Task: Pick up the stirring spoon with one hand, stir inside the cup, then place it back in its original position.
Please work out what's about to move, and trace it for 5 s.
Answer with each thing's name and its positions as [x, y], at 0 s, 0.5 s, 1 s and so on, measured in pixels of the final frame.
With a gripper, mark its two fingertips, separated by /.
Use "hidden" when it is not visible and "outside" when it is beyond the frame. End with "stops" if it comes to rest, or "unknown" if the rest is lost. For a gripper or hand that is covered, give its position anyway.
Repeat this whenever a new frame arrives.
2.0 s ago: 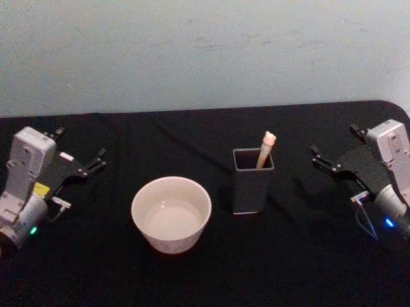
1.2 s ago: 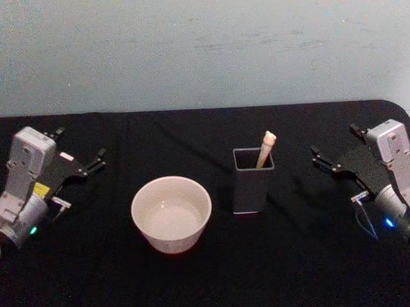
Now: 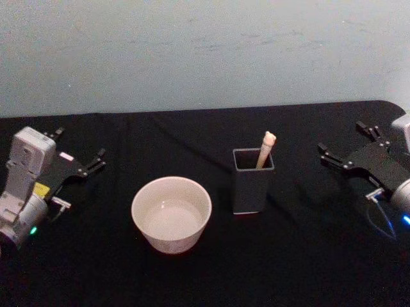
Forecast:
metal spoon with cream handle: [258, 171] [258, 171] [258, 171] [258, 171] [258, 171] [258, 171] [259, 170] [260, 169] [260, 169] [263, 163] [270, 139]
robot's right gripper: [323, 146]/[360, 126] [310, 165]/[341, 142] [278, 161]/[307, 140] [260, 147]/[289, 129] [257, 144]/[286, 127] [257, 143]/[286, 127] [261, 140]/[281, 129] [269, 137]/[276, 133] [269, 137]/[276, 133] [270, 135]/[276, 131] [281, 110]/[288, 107]

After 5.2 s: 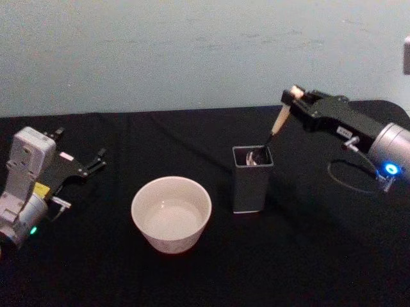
metal spoon with cream handle: [272, 130] [272, 96] [234, 121] [208, 168] [191, 186] [173, 203] [178, 191] [189, 172] [181, 180] [172, 188] [170, 189]
robot's right gripper: [289, 94]/[295, 91] [292, 57]/[299, 54] [249, 81]/[256, 77] [215, 133]/[221, 126] [192, 164]/[198, 156] [171, 177]/[177, 169] [160, 159]/[166, 151] [181, 137]/[188, 131] [200, 158]/[207, 151] [178, 178]/[184, 170] [166, 159]/[172, 153]

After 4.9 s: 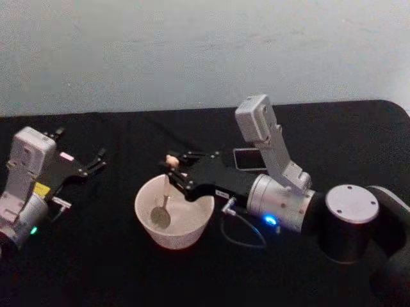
metal spoon with cream handle: [165, 194] [186, 172] [197, 197] [189, 185] [182, 173] [184, 183] [181, 196] [176, 182] [195, 178] [197, 182] [210, 154]
robot's right gripper: [165, 165]/[171, 158] [186, 142]/[193, 136] [198, 167]/[204, 160] [173, 165]/[179, 158] [175, 142]/[181, 136] [192, 153]/[198, 147] [178, 170]/[184, 162] [172, 148]/[178, 142] [195, 148]/[201, 142] [195, 152]/[201, 146] [210, 116]/[217, 112]

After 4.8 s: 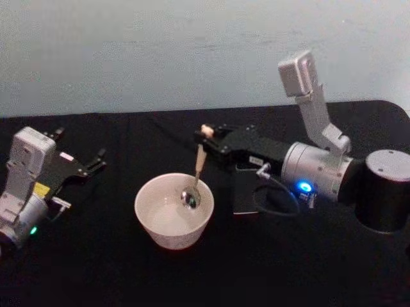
metal spoon with cream handle: [198, 169] [229, 131] [270, 103] [274, 122] [266, 143] [262, 161] [260, 169] stops
robot's right gripper: [200, 135]/[206, 130] [234, 90]/[240, 88] [290, 65]/[297, 64] [291, 83]/[298, 80] [276, 109]/[283, 106] [269, 131]/[276, 128] [267, 140]/[273, 136] stops

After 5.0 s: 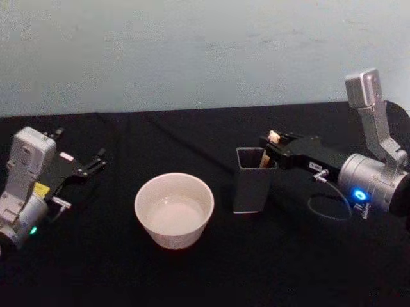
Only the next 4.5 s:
robot's right gripper: [266, 140]/[274, 135] [257, 143]/[281, 132] [255, 144]/[285, 129] [265, 114]/[296, 102] [295, 68]/[328, 64] [340, 61]/[377, 62] [314, 121]/[350, 117] [302, 142]/[337, 136] stops

